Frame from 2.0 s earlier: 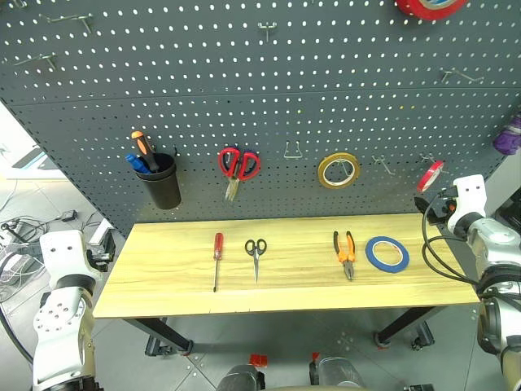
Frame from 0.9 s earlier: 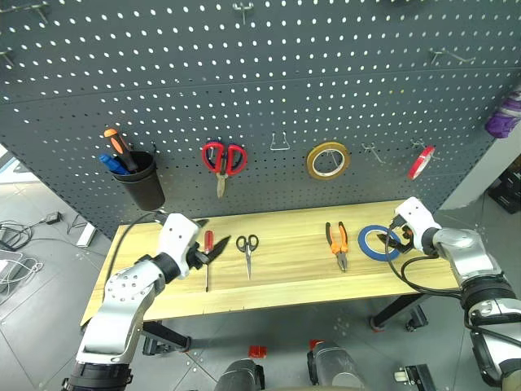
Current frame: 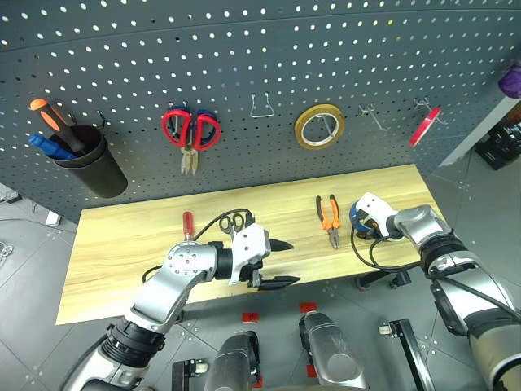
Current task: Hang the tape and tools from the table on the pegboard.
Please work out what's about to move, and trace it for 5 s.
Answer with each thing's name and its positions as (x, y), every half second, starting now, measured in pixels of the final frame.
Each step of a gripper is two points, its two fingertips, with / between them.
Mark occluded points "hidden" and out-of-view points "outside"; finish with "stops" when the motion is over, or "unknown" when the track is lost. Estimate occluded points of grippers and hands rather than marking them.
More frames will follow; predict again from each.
blue tape roll: (370, 218) (383, 212) (376, 139) (372, 128) (363, 129) (357, 128) (348, 125) (356, 126) (364, 127) (372, 128) (377, 128)
orange-handled pliers: (329, 221) (331, 221) (329, 218) (326, 217) (324, 216) (320, 215) (315, 213) (286, 151) (257, 89) (235, 44) (254, 61)
black-handled scissors: (233, 231) (234, 232) (232, 231) (230, 231) (228, 231) (226, 232) (221, 235) (225, 233) (228, 231) (231, 230) (234, 228)
red-handled screwdriver: (189, 242) (190, 241) (189, 240) (187, 241) (184, 241) (181, 244) (177, 248) (180, 245) (184, 243) (188, 240) (190, 238)
left gripper: (294, 247)/(300, 279) (284, 231)/(293, 261) (280, 190)/(295, 219) (268, 184)/(283, 210) (244, 199)/(258, 223) (239, 207)/(252, 231) (239, 209)/(252, 233) (223, 190)/(242, 211) (207, 172)/(233, 188) (195, 155)/(226, 168) (201, 152)/(232, 164)
right gripper: (356, 231)/(361, 217) (374, 226)/(379, 221) (355, 165)/(362, 156) (344, 174)/(358, 163) (323, 210)/(344, 201) (311, 211)/(329, 207) (310, 213)/(321, 211) (284, 162)/(295, 159) (257, 112)/(269, 107) (236, 77)/(248, 71) (252, 93)/(265, 88)

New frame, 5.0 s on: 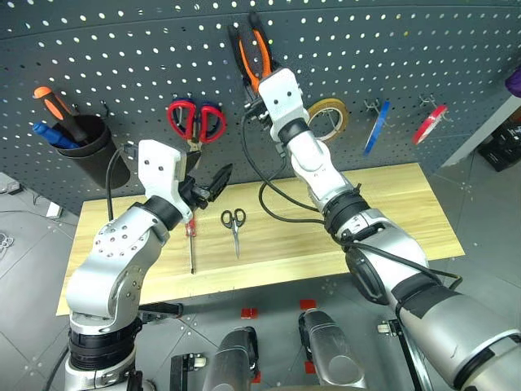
blue tape roll: (377, 128) (377, 128) (377, 129) (382, 129) (382, 129) (382, 129) (382, 129) (383, 129) (383, 129) (382, 128) (389, 122)
orange-handled pliers: (254, 61) (261, 72) (268, 82) (276, 86) (277, 87) (277, 87) (277, 86) (277, 86) (276, 86) (275, 84) (278, 75)
black-handled scissors: (234, 228) (235, 227) (236, 227) (238, 226) (233, 225) (228, 212) (215, 182) (202, 151) (195, 137) (200, 130) (196, 122)
left gripper: (201, 152)/(232, 164) (205, 183)/(236, 191) (209, 215)/(241, 219) (220, 231)/(243, 232) (228, 232)/(236, 232) (222, 220)/(230, 220) (208, 190)/(216, 191) (195, 160)/(202, 161) (189, 148)/(198, 150) (165, 210)/(199, 210) (178, 216)/(201, 215)
right gripper: (252, 93)/(265, 88) (248, 154)/(262, 137) (244, 216)/(258, 186) (240, 247)/(258, 214) (261, 240)/(277, 211) (271, 227)/(286, 198) (269, 210)/(285, 178) (267, 193)/(284, 157) (260, 183)/(278, 145) (239, 217)/(256, 181) (237, 223)/(252, 187)

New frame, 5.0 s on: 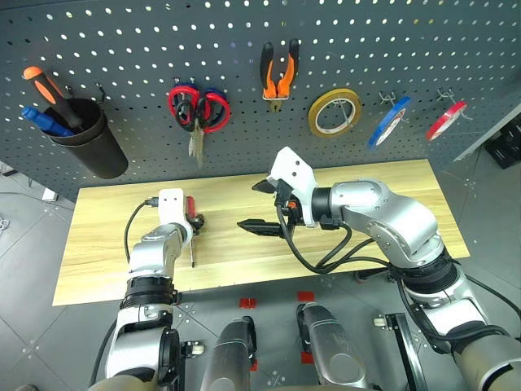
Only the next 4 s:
blue tape roll: (389, 122) (386, 120) (385, 118) (383, 116) (370, 113) (367, 116) (365, 127) (362, 138) (366, 147)
orange-handled pliers: (278, 75) (274, 73) (273, 72) (269, 72) (252, 74) (252, 78) (257, 90) (261, 101) (271, 112)
black-handled scissors: (196, 122) (190, 123) (184, 124) (180, 125) (165, 129) (167, 131) (178, 137) (189, 143) (204, 149)
red-handled screwdriver: (191, 228) (168, 196) (116, 119) (53, 39) (10, 29) (16, 81) (49, 102) (81, 122) (112, 134)
left gripper: (178, 216)/(201, 215) (162, 189)/(177, 189) (112, 116)/(124, 116) (47, 30)/(63, 29) (2, 10)/(16, 8) (0, 51)/(11, 45) (35, 112)/(66, 106) (70, 173)/(120, 167) (94, 217)/(155, 213)
right gripper: (237, 223)/(252, 187) (230, 207)/(244, 164) (221, 184)/(236, 135) (196, 154)/(217, 104) (197, 152)/(217, 103) (187, 153)/(208, 103) (223, 170)/(247, 131) (258, 187)/(286, 158) (291, 200)/(320, 182)

